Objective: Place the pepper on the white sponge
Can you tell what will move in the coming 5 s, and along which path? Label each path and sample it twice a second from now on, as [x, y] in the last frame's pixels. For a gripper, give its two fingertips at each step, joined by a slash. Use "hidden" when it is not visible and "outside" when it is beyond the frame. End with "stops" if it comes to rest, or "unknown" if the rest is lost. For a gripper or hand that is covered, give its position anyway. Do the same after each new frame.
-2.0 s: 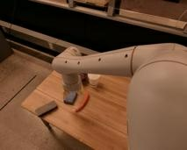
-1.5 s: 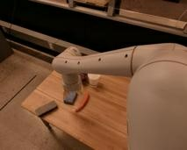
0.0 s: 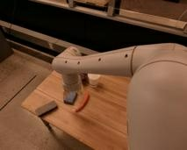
robot's right gripper: [66, 100]/[85, 98] [67, 100]/[85, 98] [71, 101]/[89, 100] [75, 102]/[93, 102] [76, 103]/[94, 103] [81, 105]/[98, 105] [84, 105]/[100, 106] [84, 101]/[100, 100] [81, 102]/[98, 101] stops

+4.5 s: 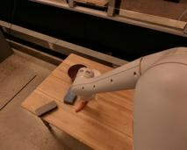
red chili pepper: [84, 102] [84, 102] [84, 102] [84, 102] [84, 102] [84, 102] [84, 102] [85, 103] [85, 104] [82, 97] [81, 96]
robot's right gripper: [81, 102]/[97, 101] [81, 102]/[97, 102] [81, 102]/[97, 102] [81, 102]/[97, 102] [80, 102]/[96, 102] [80, 102]/[96, 101] [79, 102]/[95, 102] [83, 102]/[90, 102] [84, 102]/[89, 102] [85, 97]/[86, 97] [83, 93]/[85, 93]

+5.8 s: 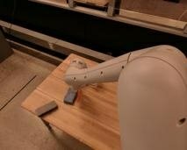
red chili pepper: [79, 93] [76, 93] [74, 94] [73, 94] stops
robot's right gripper: [79, 91]/[80, 90] [76, 91]/[77, 90] [74, 91]/[75, 91] [72, 92]/[73, 92] [72, 93]/[73, 93] [71, 94]/[73, 93] [71, 94]/[73, 93] [71, 94]/[74, 92] [66, 96]/[79, 90] [63, 97]/[81, 89] [63, 97]/[81, 89]

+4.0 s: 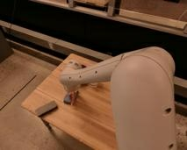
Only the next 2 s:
robot's right gripper: [66, 96]/[79, 90] [63, 97]/[81, 89] [63, 97]/[81, 89] [64, 95]/[82, 87] [65, 94]/[83, 86]

